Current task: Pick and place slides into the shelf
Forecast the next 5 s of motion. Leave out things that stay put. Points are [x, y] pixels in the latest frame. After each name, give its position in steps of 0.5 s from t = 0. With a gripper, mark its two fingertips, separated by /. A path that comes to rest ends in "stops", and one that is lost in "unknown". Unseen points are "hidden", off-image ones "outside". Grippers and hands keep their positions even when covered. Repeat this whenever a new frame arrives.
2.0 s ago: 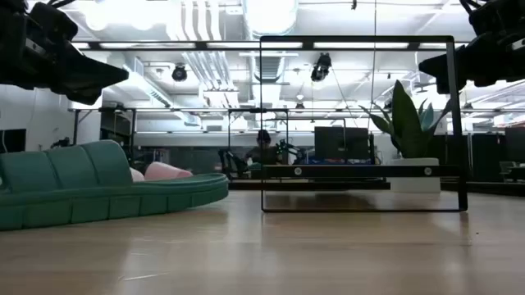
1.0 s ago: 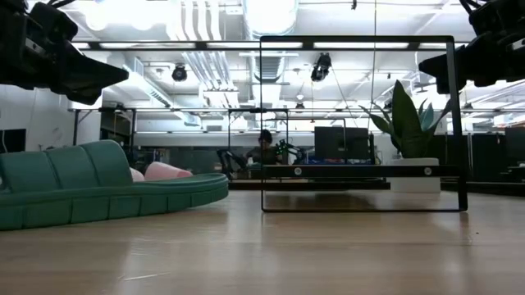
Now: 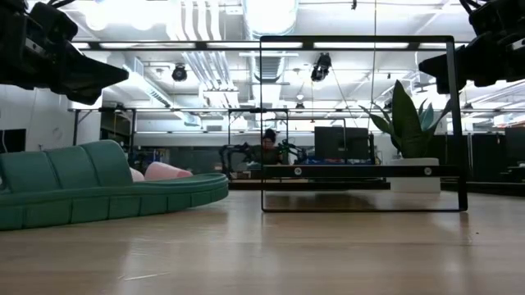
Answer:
robot's left gripper: [125, 64]/[125, 64] [125, 64]/[125, 64] [125, 64]/[125, 64] [125, 64]/[125, 64] [125, 64]/[125, 64] [125, 64]/[125, 64] [127, 53]/[127, 53] [126, 8]/[126, 8] outside [129, 4]/[128, 2] [131, 7]/[129, 5]
robot's right gripper: [422, 66]/[420, 66] [422, 66]/[420, 66] [422, 66]/[420, 66] [422, 66]/[420, 66] [422, 66]/[420, 66] [422, 66]/[420, 66] [421, 26]/[420, 28] outside outside outside outside

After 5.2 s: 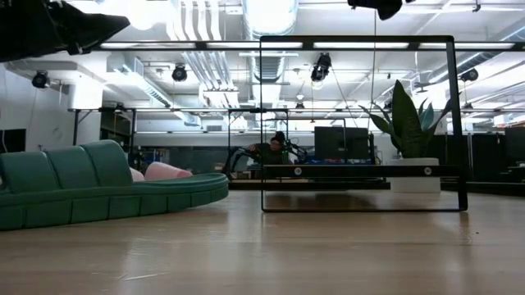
robot's right gripper: outside/[348, 2] [334, 10]/[331, 15] [340, 17]/[336, 21] [400, 14]/[395, 24] outside outside outside outside outside outside outside

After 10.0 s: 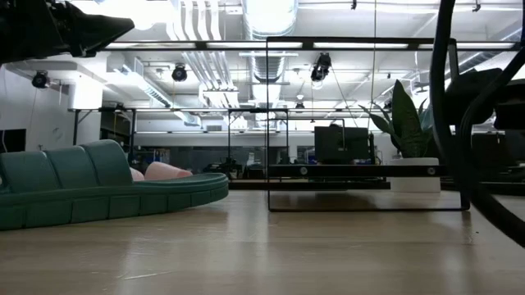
robot's left gripper: [137, 12]/[135, 11] [137, 12]/[135, 11] [137, 13]/[135, 12] [137, 13]/[135, 12] [137, 13]/[135, 12] [137, 13]/[135, 12] [137, 13]/[135, 12] outside outside outside outside

